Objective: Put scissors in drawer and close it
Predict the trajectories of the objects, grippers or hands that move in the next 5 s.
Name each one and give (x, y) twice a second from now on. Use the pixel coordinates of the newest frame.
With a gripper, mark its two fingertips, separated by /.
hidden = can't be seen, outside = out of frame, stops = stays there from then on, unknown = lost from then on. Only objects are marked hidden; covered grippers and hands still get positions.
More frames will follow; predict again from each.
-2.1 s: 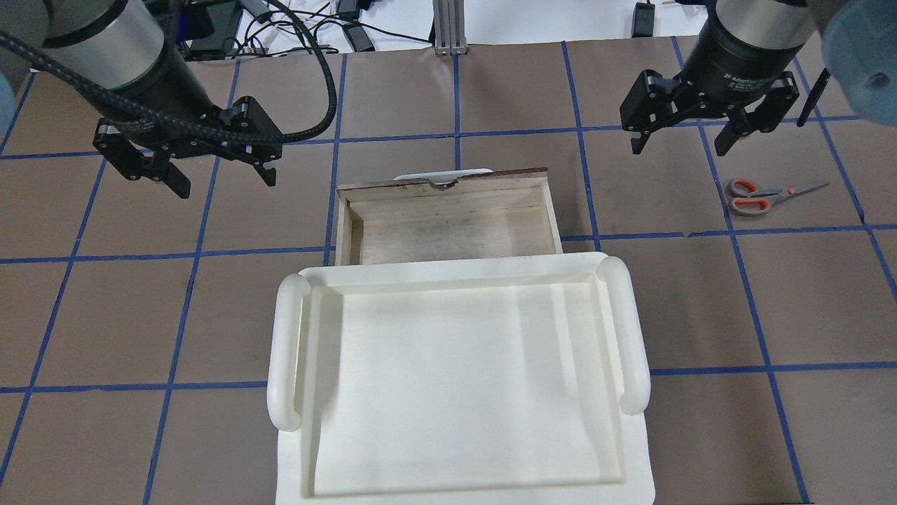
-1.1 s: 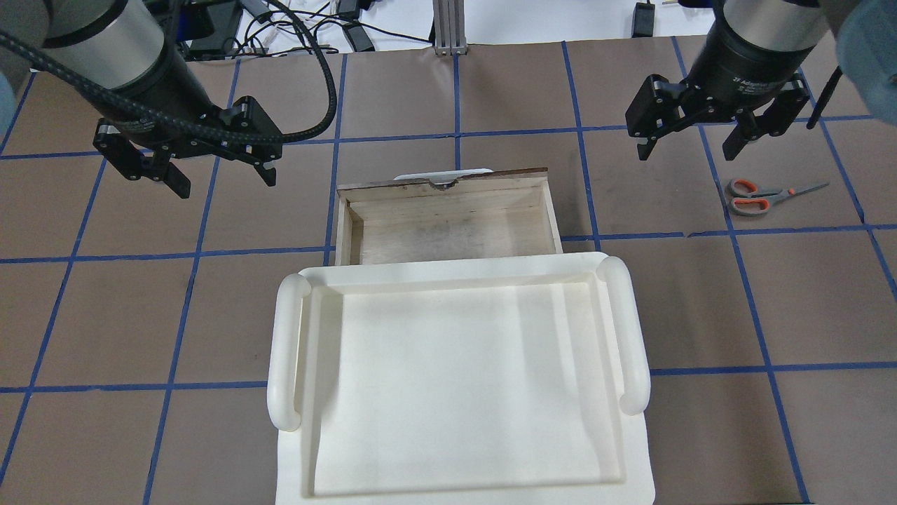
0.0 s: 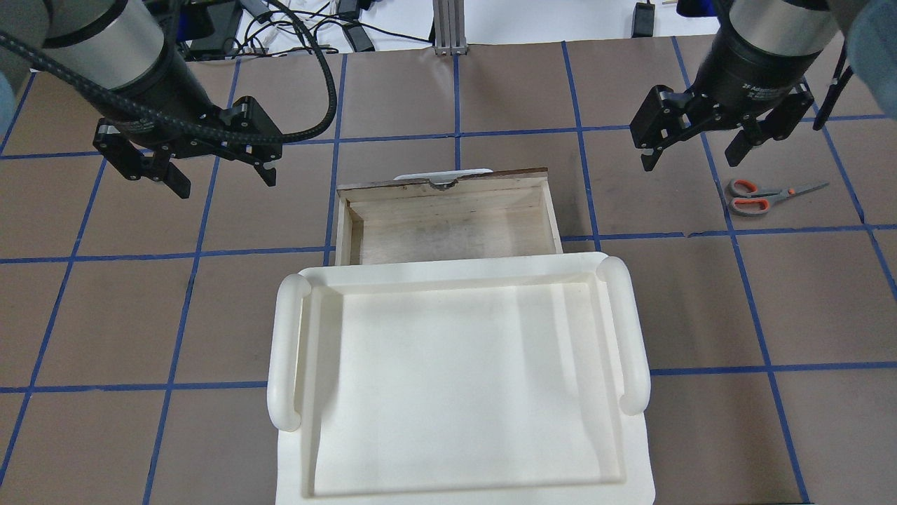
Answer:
robot's right gripper: (648, 164)/(725, 159) (663, 157)/(737, 148) (734, 147)/(792, 122) (801, 163)/(832, 126) (817, 172)/(836, 133) (809, 179)/(807, 136) (799, 189)/(787, 147) (794, 199)/(773, 159) (792, 209)/(768, 171) stops

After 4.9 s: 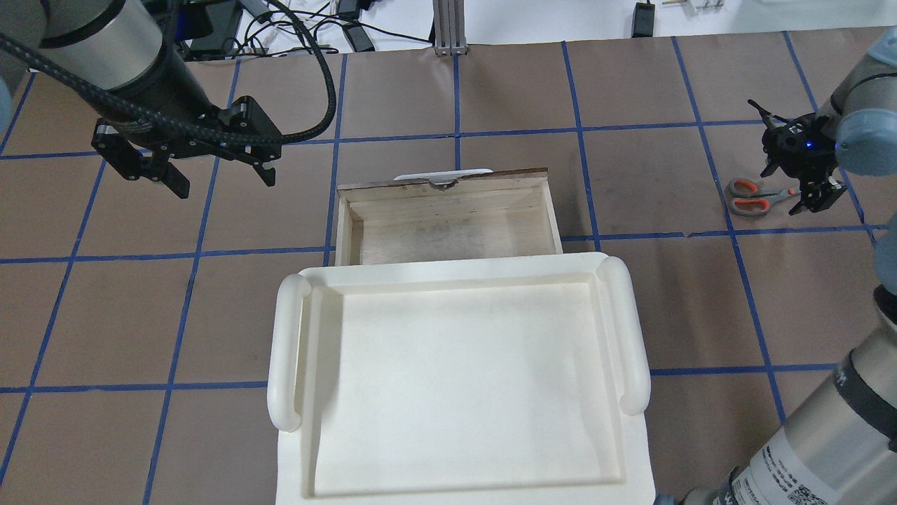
orange and grey scissors: (769, 196) (770, 197) (775, 200) (781, 196) (792, 163) (741, 139) (682, 117) (609, 133) (529, 168) (481, 198) (442, 225)
robot's right gripper: (793, 210)/(768, 175) (791, 212)/(767, 179) (786, 208)/(773, 191) (790, 200)/(779, 187) (802, 168)/(792, 154) (779, 127)/(770, 111) (703, 115)/(697, 97) (616, 137)/(613, 118) (539, 178)/(537, 159) (484, 217)/(485, 198) (454, 239)/(454, 221)

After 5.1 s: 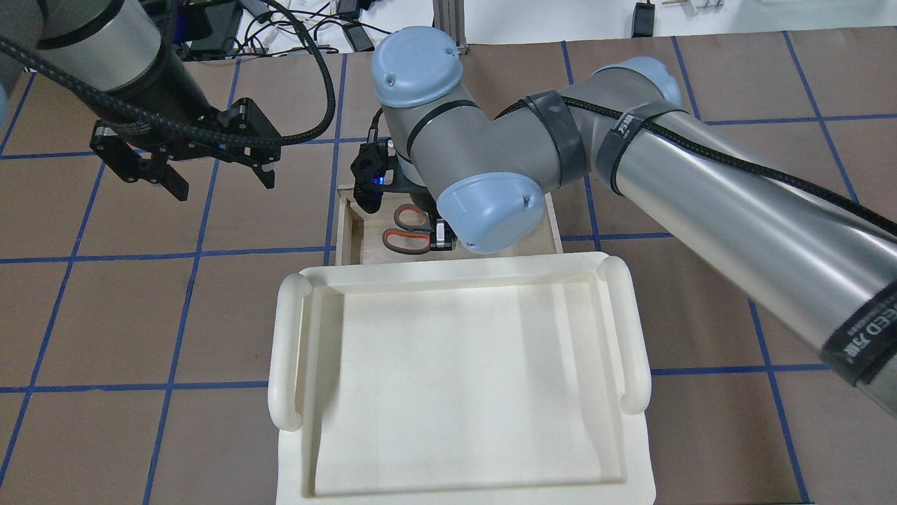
robot's left gripper: (188, 193)/(268, 181) (188, 193)/(268, 181) (188, 193)/(268, 181) (188, 193)/(267, 181) (188, 193)/(268, 181) (215, 170)/(289, 153) (298, 137)/(363, 122) (341, 118)/(398, 110) (356, 115)/(409, 110) (372, 124)/(422, 119) (406, 150)/(454, 142)
robot's right gripper: (450, 243)/(450, 224) (441, 251)/(442, 231) (446, 226)/(457, 173) (513, 166)/(552, 123) (573, 149)/(631, 126) (592, 138)/(661, 128) (587, 137)/(656, 129) stops

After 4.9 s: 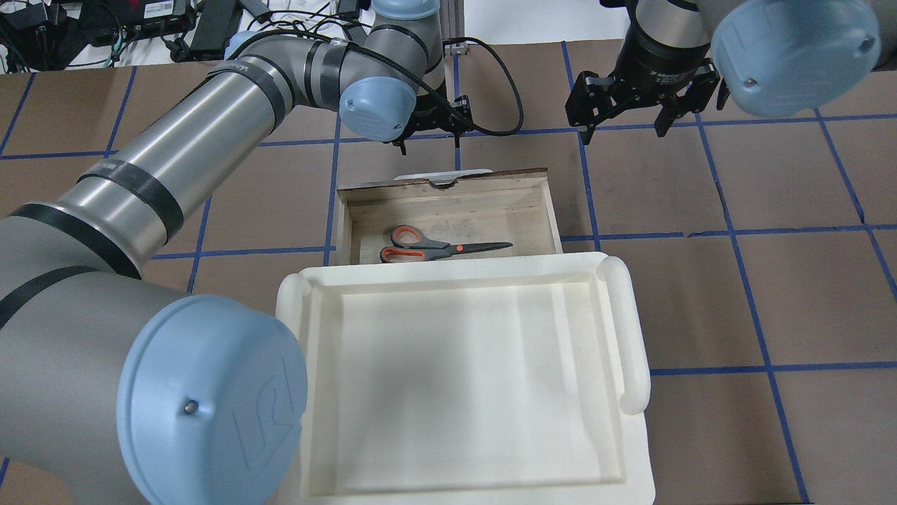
wooden drawer with white handle: (447, 227) (447, 240) (448, 258) (449, 281) (451, 304) hidden hidden hidden hidden hidden hidden
robot's left gripper: (403, 147)/(451, 140) (409, 175)/(459, 167) (411, 195)/(464, 186) (408, 226)/(463, 216) (409, 265)/(466, 254) (415, 279)/(474, 268) (403, 204)/(460, 198) (332, 131)/(398, 132) (200, 134)/(274, 129) (172, 161)/(248, 154) (172, 178)/(249, 172)

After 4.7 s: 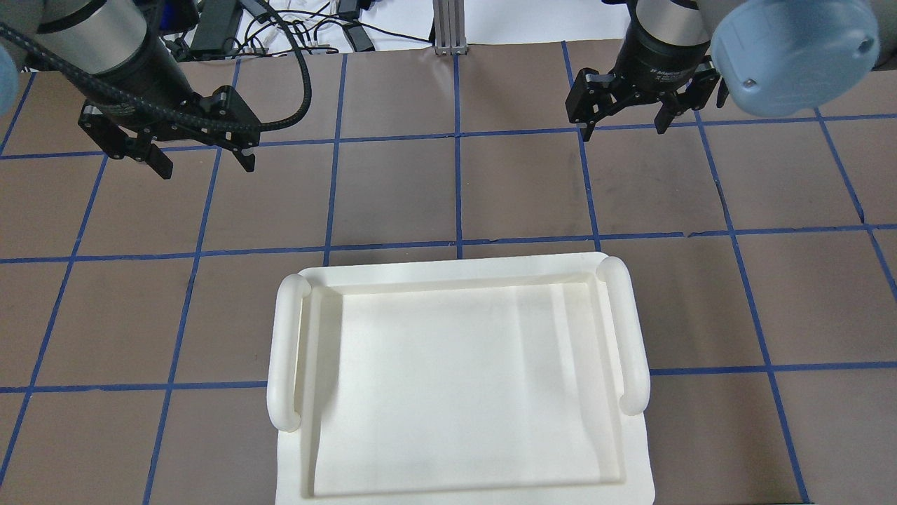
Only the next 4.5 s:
robot's left gripper: (171, 171)/(248, 164) (172, 179)/(249, 173) (171, 180)/(248, 174) (171, 182)/(248, 176) (170, 183)/(248, 177) (170, 183)/(248, 177) (170, 183)/(247, 177) (168, 189)/(246, 183) stops

